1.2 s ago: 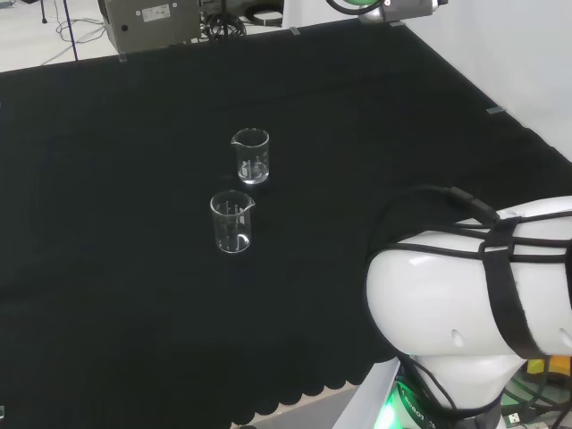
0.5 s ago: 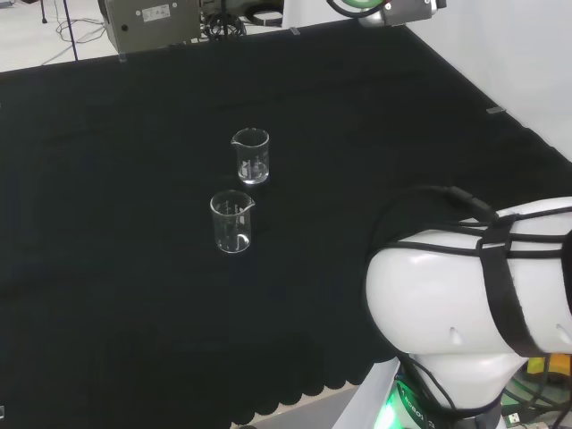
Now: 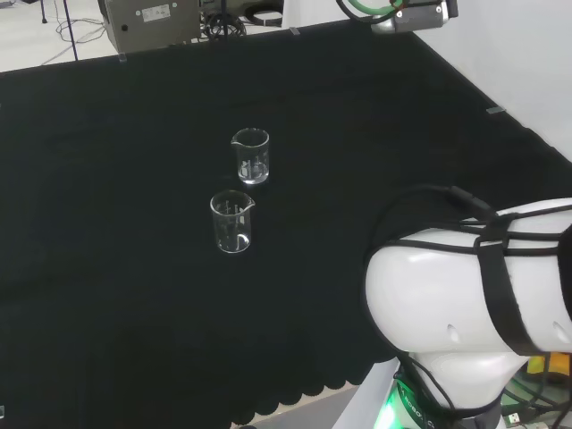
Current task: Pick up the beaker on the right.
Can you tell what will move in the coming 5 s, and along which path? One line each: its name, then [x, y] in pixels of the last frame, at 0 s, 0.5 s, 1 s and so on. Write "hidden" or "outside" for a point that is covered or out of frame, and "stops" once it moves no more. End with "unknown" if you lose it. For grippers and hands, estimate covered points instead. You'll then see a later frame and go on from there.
robot's hand: outside outside [304, 18] [297, 65] [280, 89] [262, 115] [259, 125] [259, 122] [255, 127] [248, 136] [254, 145]

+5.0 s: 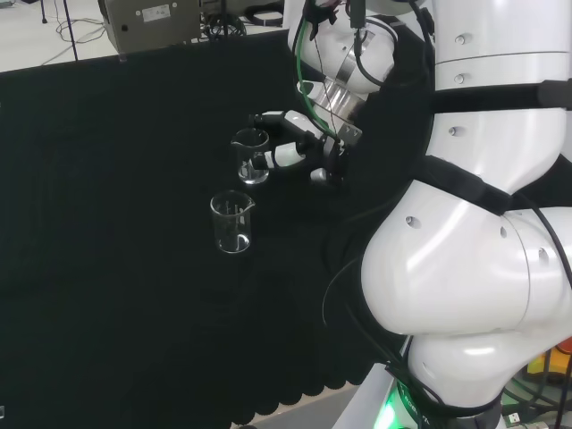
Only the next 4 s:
clear glass beaker: [252, 156] [252, 156] [252, 156] [252, 156] [252, 156] [253, 159] [254, 158] [257, 154] [267, 129]
robot's hand: [254, 145] [253, 144] [250, 149] [248, 151] [245, 150] [241, 154] [241, 157] [244, 154] [257, 131]

